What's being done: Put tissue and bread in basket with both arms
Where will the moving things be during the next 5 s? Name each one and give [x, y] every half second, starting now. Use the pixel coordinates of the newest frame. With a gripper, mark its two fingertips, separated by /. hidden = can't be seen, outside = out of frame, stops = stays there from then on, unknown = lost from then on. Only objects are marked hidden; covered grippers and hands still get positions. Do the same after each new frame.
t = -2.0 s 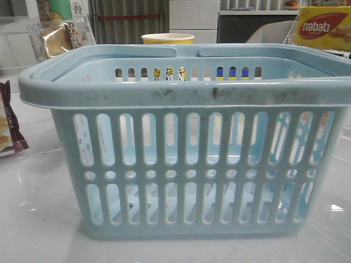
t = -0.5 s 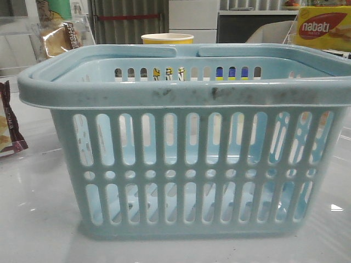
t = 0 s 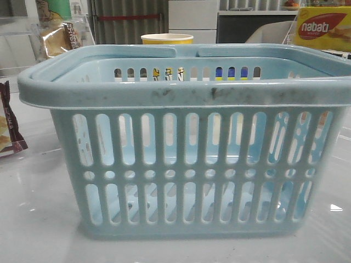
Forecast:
small black tissue pack: hidden hidden [224, 85] [226, 141] [228, 175] stops
left gripper: outside outside outside outside outside outside outside outside [25, 43]/[69, 50] [34, 52]/[72, 51] [53, 53]/[69, 48]

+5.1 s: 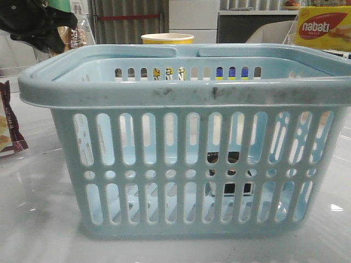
bread in clear wrapper: [69, 38] hidden [144, 2] [145, 23] [143, 149] [143, 169] stops
left gripper: [59, 52]/[67, 47] outside outside [116, 14]/[134, 15] [104, 10]/[140, 14] outside outside outside outside outside outside

